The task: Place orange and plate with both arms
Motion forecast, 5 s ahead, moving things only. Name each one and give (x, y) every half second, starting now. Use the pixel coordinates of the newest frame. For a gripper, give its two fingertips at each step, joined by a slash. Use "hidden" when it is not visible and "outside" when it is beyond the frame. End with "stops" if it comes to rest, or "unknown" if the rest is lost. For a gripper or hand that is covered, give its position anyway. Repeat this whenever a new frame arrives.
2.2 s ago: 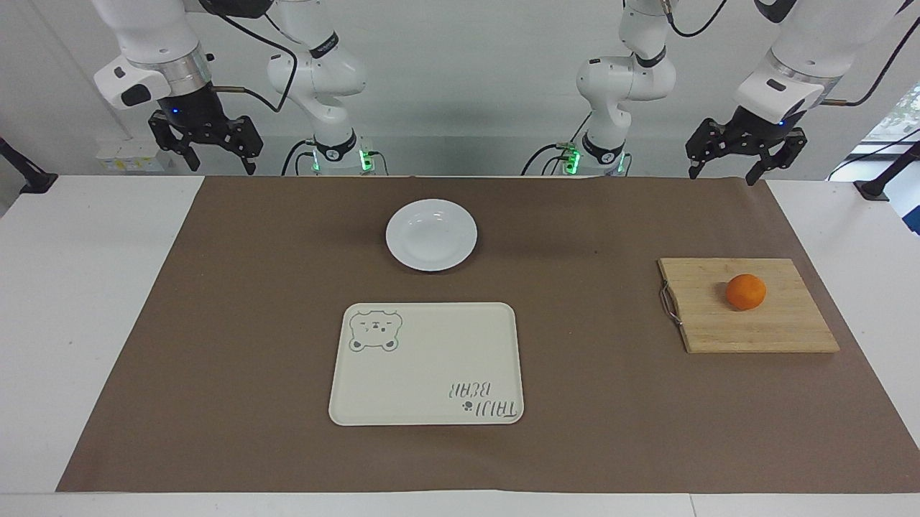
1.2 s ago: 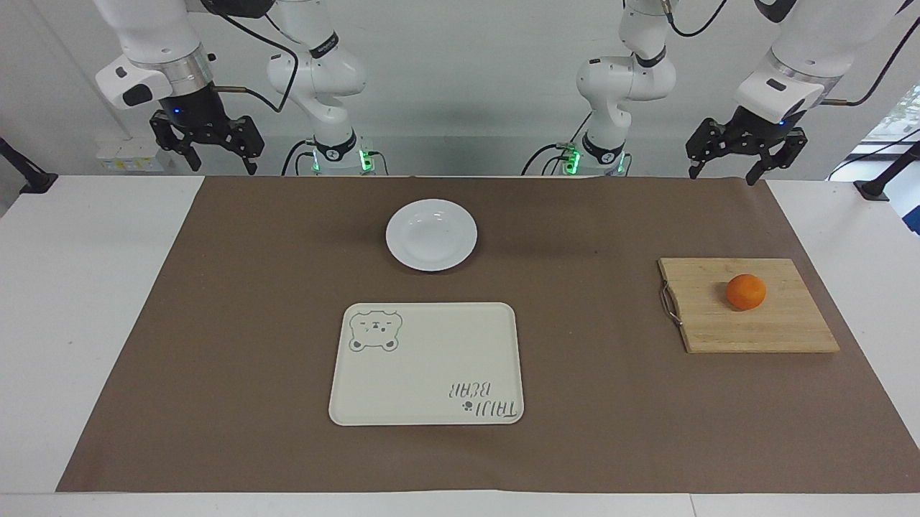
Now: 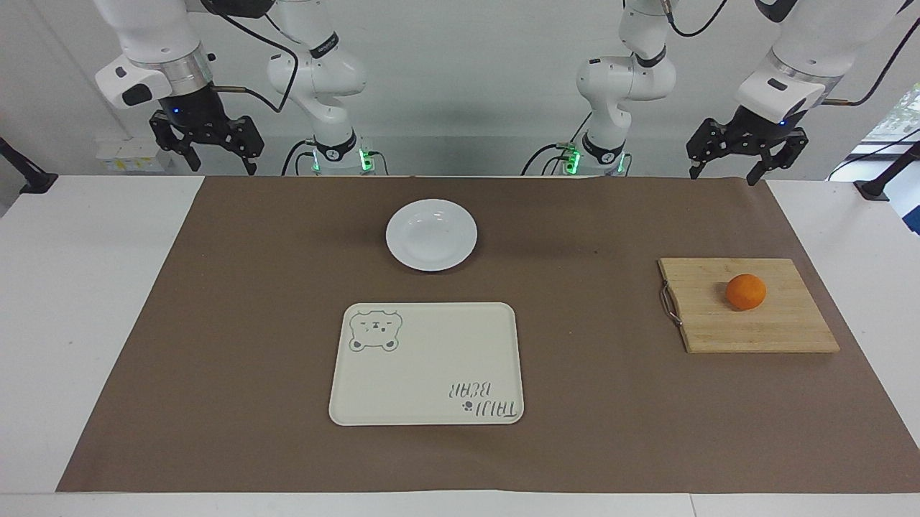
orange: (745, 292) (745, 292) (745, 292) (745, 292) (745, 292) (745, 292) (745, 292) (745, 292) (747, 293) (749, 290) (709, 278)
robot's left gripper: (697, 175)/(750, 180) (697, 175)/(751, 180) (698, 175)/(751, 180) (705, 176)/(758, 180) (727, 188)/(780, 192) (749, 227)/(799, 232) (742, 268)/(787, 273) (739, 296)/(781, 301) (732, 297)/(770, 301) (736, 297)/(769, 301) (707, 273)/(743, 280)
robot's right gripper: (198, 166)/(251, 171) (221, 168)/(274, 170) (245, 170)/(295, 166) stops

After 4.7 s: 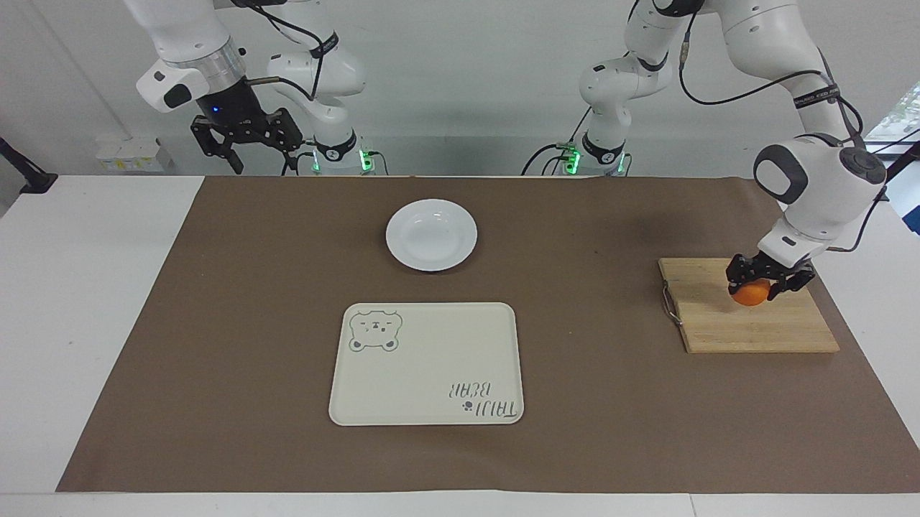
orange: (750, 289) (692, 273) (603, 261) (506, 244) (460, 231) (434, 226) (431, 231) stops
robot's left gripper: (735, 292)/(768, 297) (685, 271)/(721, 278) (591, 263)/(625, 272) (485, 243)/(516, 252) (429, 224)/(457, 234) (415, 229)/(441, 239) (413, 228)/(443, 240) (411, 228)/(444, 241) (456, 247)/(494, 259) (543, 251)/(586, 261) (615, 215)/(667, 224)

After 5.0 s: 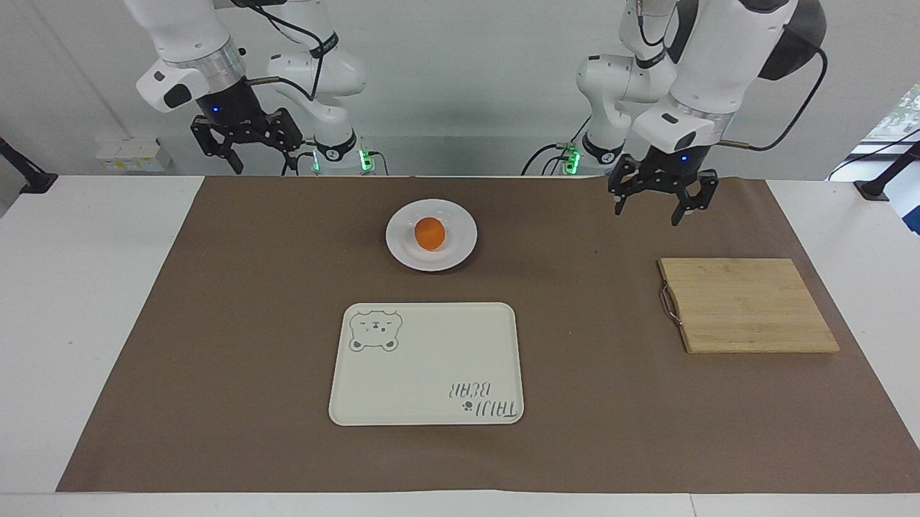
robot's left gripper: (619, 213)/(671, 222) (671, 192)/(726, 200) (676, 199)/(728, 205) (679, 190)/(731, 195) stops
robot's right gripper: (242, 170)/(293, 166) (242, 170)/(293, 166) (242, 170)/(293, 166) (242, 170)/(293, 166) (242, 170)/(293, 166) (243, 169)/(294, 166) (253, 169)/(296, 163) (324, 223)/(353, 209) (366, 255)/(386, 236) (389, 255)/(406, 234) (399, 247)/(405, 241)

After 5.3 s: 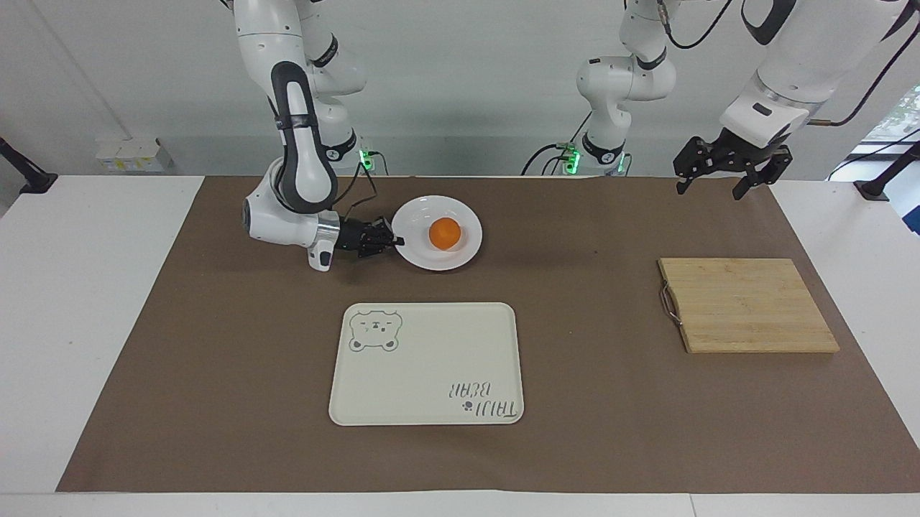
orange: (444, 233) (442, 224) (424, 236) (426, 284) (441, 326) (445, 349) (462, 351) (448, 331) (437, 326) stops
white plate: (437, 233) (438, 224) (425, 239) (423, 284) (435, 324) (437, 346) stops
robot's right gripper: (402, 244)/(403, 243) (406, 236)/(407, 235) (389, 249)/(390, 248) (379, 287)/(380, 287) (396, 325)/(397, 324) (392, 339)/(393, 339) (395, 344)/(396, 343) (387, 344)/(397, 341) (347, 346)/(375, 338) (320, 314)/(357, 301) (277, 253)/(323, 245)

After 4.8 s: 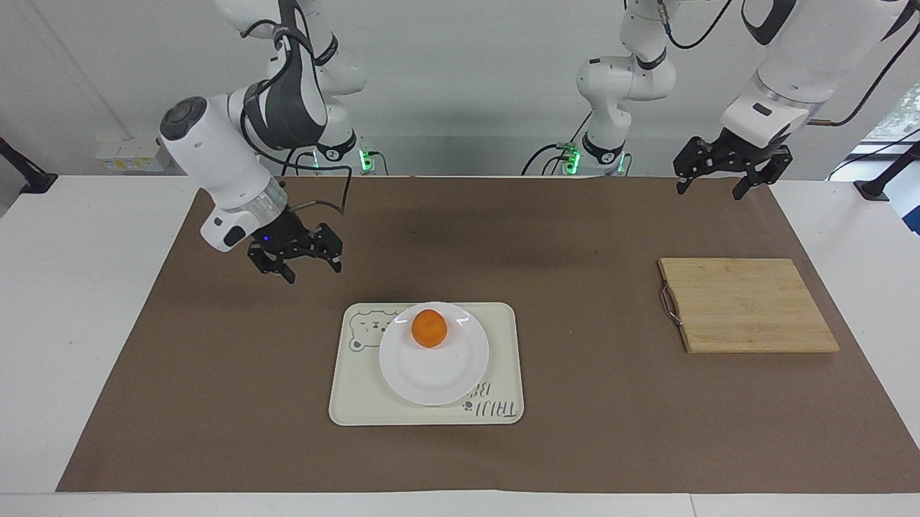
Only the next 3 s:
robot's right gripper: (293, 278)/(336, 268) (254, 228)/(304, 222) (224, 212)/(278, 211) (222, 210)/(275, 213) (228, 208)/(281, 210) (238, 202)/(289, 203) (238, 202)/(289, 203)

